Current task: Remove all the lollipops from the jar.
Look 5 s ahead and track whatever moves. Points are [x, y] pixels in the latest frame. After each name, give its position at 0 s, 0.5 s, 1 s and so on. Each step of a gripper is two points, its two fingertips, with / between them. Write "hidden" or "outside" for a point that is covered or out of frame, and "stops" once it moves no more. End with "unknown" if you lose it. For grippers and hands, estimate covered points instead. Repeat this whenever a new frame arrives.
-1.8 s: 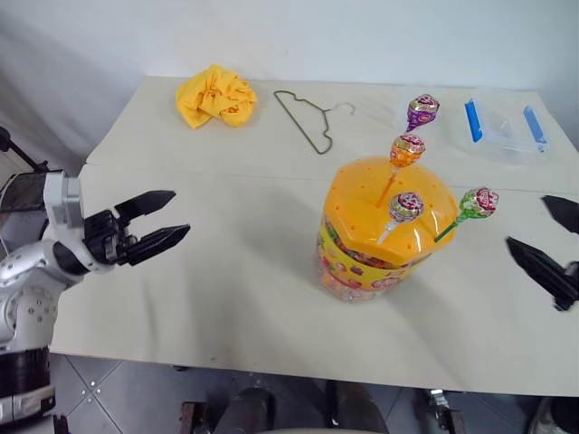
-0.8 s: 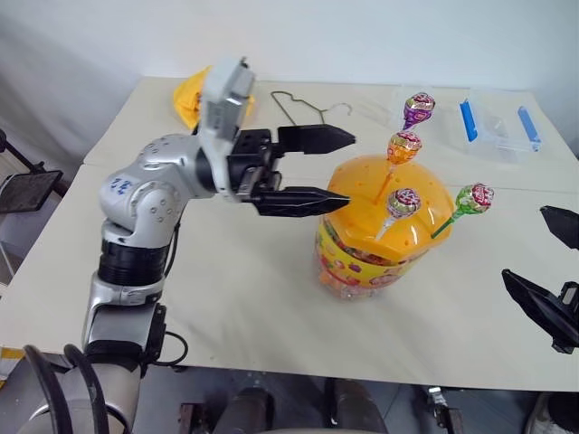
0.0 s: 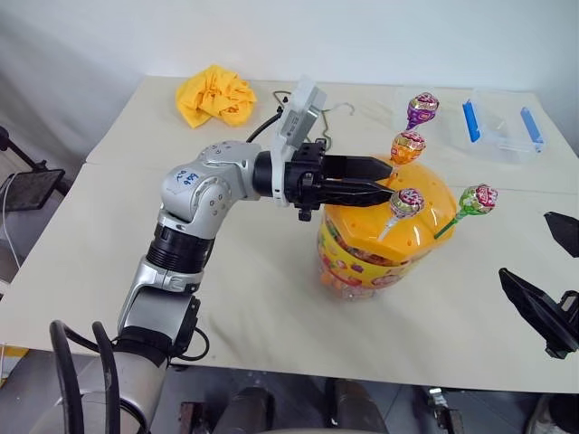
orange lollipop: [403, 158] [323, 196] [220, 242] [138, 281] hidden hidden [138, 283] hidden [136, 289] [147, 282] [147, 282]
lollipop with white stick: [404, 209] [407, 210] [410, 211] [407, 211] [410, 211] [412, 211] [410, 209] [394, 146] [226, 174] [124, 253] [138, 246]
green lollipop: [472, 205] [475, 208] [477, 209] [474, 209] [477, 209] [480, 210] [479, 210] [473, 213] [466, 211] [481, 216] [484, 217]
purple lollipop with red stick: [419, 118] [423, 119] [424, 121] [421, 120] [424, 120] [427, 120] [424, 119] [425, 119] [414, 119] [431, 123] [434, 123]
left gripper: [393, 169]/[395, 193] [319, 211]/[321, 222] [219, 255]/[222, 262] [128, 289]/[138, 295] [243, 246]/[245, 272] [358, 203]/[352, 249] [425, 198]/[421, 236] [420, 150]/[422, 163] [242, 182]/[243, 187] [126, 257]/[130, 260] [114, 229]/[124, 253]
right gripper: [544, 214]/[499, 269] [523, 229]/[492, 294] [495, 250]/[482, 326] [473, 266]/[474, 348] [517, 253]/[502, 326] [561, 240]/[531, 304] [575, 230]/[536, 295] [571, 223]/[531, 290] [512, 230]/[488, 310] [469, 246]/[464, 325] [504, 226]/[492, 288]

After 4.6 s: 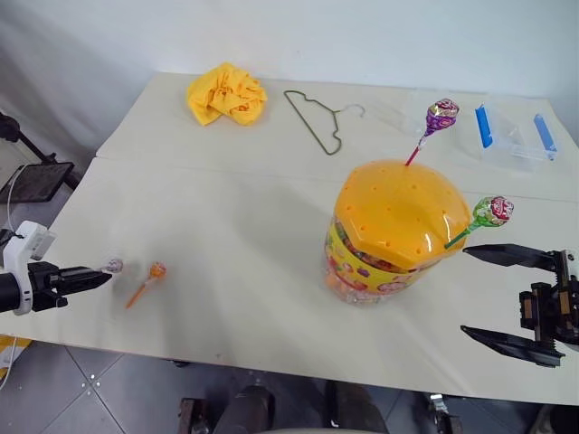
orange lollipop: [149, 280] [147, 283] [136, 289] [140, 287] stops
lollipop with white stick: [109, 270] [145, 241] [160, 222] [158, 208] [156, 194] hidden hidden [138, 193] [136, 193] hidden hidden
green lollipop: [486, 217] [483, 217] [462, 211] [513, 185] [563, 160] hidden hidden [571, 273] hidden [574, 274] [574, 272]
purple lollipop with red stick: [436, 124] [433, 123] [411, 119] [418, 119] [426, 119] [425, 120] [416, 119] [421, 120] [417, 117] [533, 88] [572, 204]
left gripper: [109, 273]/[112, 276] [115, 218]/[127, 247] [207, 184]/[199, 232] [224, 191]/[211, 243] [241, 198]/[223, 254] [246, 193]/[234, 247] [249, 184]/[245, 234] [221, 188]/[224, 226] [214, 189]/[219, 227] [242, 192]/[239, 244] [258, 212]/[247, 268]
right gripper: [462, 250]/[460, 327] [515, 220]/[500, 278] [472, 201]/[453, 269] [523, 161]/[515, 211] [574, 122]/[576, 154] outside [574, 232]/[537, 251] [459, 154]/[438, 190] [400, 131]/[393, 148] [515, 93]/[513, 100] [569, 194]/[563, 206]

